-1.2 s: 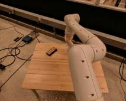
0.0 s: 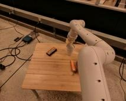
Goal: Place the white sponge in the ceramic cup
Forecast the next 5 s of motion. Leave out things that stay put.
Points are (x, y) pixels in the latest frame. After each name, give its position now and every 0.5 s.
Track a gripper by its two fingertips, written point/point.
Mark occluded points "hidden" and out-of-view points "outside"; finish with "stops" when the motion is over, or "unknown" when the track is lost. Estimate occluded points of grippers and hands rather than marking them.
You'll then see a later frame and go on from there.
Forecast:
robot's right gripper: (68, 45)/(69, 45) (66, 47)/(70, 46) (65, 48)/(71, 45) (65, 48)/(71, 46) (65, 48)/(71, 46) (65, 48)/(71, 46) (64, 47)/(70, 45) (65, 46)/(71, 43) (65, 46)/(69, 45) (63, 47)/(72, 44) (63, 47)/(72, 44)

